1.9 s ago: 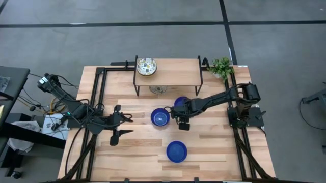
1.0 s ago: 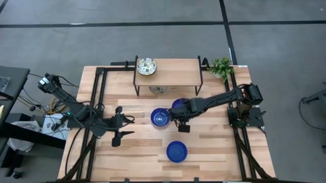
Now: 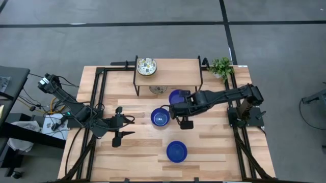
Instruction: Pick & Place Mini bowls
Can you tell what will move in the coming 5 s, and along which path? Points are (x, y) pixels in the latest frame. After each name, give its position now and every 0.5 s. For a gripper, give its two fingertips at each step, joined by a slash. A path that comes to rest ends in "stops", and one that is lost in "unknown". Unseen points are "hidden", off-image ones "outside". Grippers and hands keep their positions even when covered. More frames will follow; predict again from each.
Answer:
blue bowl: (178, 99) (181, 87) (184, 75) (184, 67) stops
robot's left gripper: (135, 124)/(135, 132) (135, 122)/(135, 130) (135, 117)/(136, 125) (136, 114)/(137, 122) (136, 115)/(137, 123) (136, 115)/(137, 123) (136, 115)/(137, 123) (136, 116)/(137, 124) (136, 119)/(136, 127) (142, 124)/(142, 132) (153, 123)/(153, 130)
robot's right gripper: (180, 110)/(180, 110) (182, 96)/(182, 96) (186, 81)/(186, 81) (184, 74)/(184, 74) (182, 77)/(182, 77) (182, 78)/(183, 76) (181, 76)/(182, 70) (184, 78)/(185, 73) (187, 93)/(189, 87) (187, 111)/(188, 105) (190, 119)/(190, 115)

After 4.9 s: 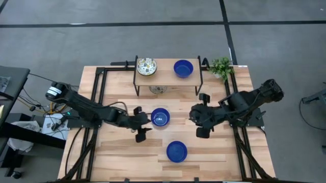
robot's left gripper: (151, 122)/(152, 129) (155, 122)/(155, 129) (155, 120)/(154, 127) (155, 121)/(155, 126) (155, 125)/(155, 125) (154, 130)/(154, 130) (154, 129)/(154, 129) (154, 131)/(154, 131) (154, 131)/(154, 131) (156, 131)/(156, 131) (157, 131)/(157, 131)
robot's right gripper: (189, 119)/(190, 114) (192, 121)/(193, 117) (189, 124)/(189, 120) (188, 125)/(188, 121) (184, 125)/(185, 122) (182, 120)/(183, 116) (169, 120)/(170, 117) (161, 118)/(163, 115) stops

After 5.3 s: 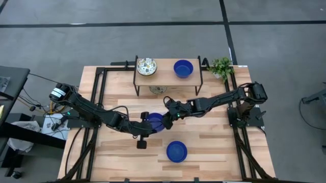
blue bowl: (156, 122) (159, 124) (162, 115) (173, 90) (184, 64) (184, 66) (184, 67) stops
robot's left gripper: (156, 132)/(156, 132) (155, 127)/(155, 133) (151, 122)/(150, 129) (146, 120)/(146, 126) (146, 119)/(146, 125) (147, 118)/(147, 125) (147, 118)/(147, 125) (147, 117)/(147, 123) (148, 108)/(149, 114) (151, 101)/(153, 106) (153, 98)/(154, 103)
robot's right gripper: (163, 118)/(163, 118) (165, 116)/(165, 116) (168, 106)/(168, 106) (181, 74)/(181, 74) (193, 61)/(193, 61) (192, 63)/(192, 63) (191, 64)/(193, 64) (189, 60)/(191, 58) (190, 77)/(191, 74) (192, 97)/(192, 94) (196, 111)/(195, 107)

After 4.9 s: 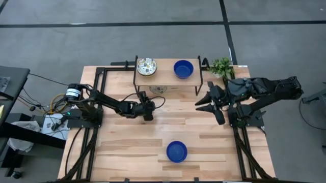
robot's left gripper: (152, 99)/(153, 104) (156, 98)/(156, 103) (156, 95)/(156, 100) (159, 107)/(158, 111) (154, 116)/(155, 121) (140, 124)/(139, 130) (133, 129)/(131, 135) stops
robot's right gripper: (196, 109)/(195, 105) (199, 118)/(198, 114) (201, 123)/(200, 119) (200, 124)/(199, 120) (182, 114)/(183, 111) (162, 107)/(164, 106) (155, 105)/(157, 104) (154, 96)/(156, 95) (151, 94)/(153, 93) (151, 91)/(152, 91) (151, 91)/(153, 90)

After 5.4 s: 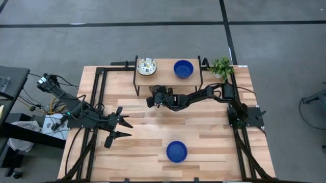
white patterned bowl: (158, 86) (156, 87) (157, 86) (158, 86) (158, 85) (158, 85) (158, 86) (157, 87) (160, 88) (162, 89) (160, 94)
robot's right gripper: (152, 93)/(154, 92) (152, 97)/(154, 96) (153, 102)/(154, 100) (152, 104)/(154, 101) (151, 105)/(154, 99) (150, 100)/(152, 94) (154, 98)/(156, 93) (156, 98)/(158, 93) (159, 97)/(160, 95) (159, 96)/(160, 96) (159, 99)/(159, 99)

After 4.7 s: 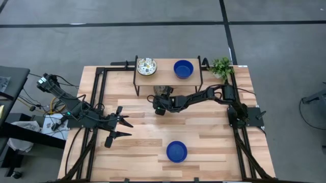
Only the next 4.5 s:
white patterned bowl: (162, 89) (159, 97) (156, 105) (155, 113) (154, 119) (150, 119) stops
robot's left gripper: (134, 128)/(132, 135) (134, 128)/(132, 135) (134, 128)/(132, 135) (134, 128)/(132, 135) (134, 128)/(132, 135) (134, 127)/(131, 135) (135, 129)/(133, 136) (140, 134)/(138, 141) (146, 127)/(146, 133) (150, 125)/(151, 130)
robot's right gripper: (159, 97)/(159, 97) (158, 103)/(158, 103) (153, 118)/(153, 118) (154, 129)/(154, 129) (154, 132)/(154, 132) (152, 133)/(152, 130) (151, 134)/(151, 131) (149, 137)/(149, 132) (166, 132)/(165, 128) (171, 118)/(171, 113)

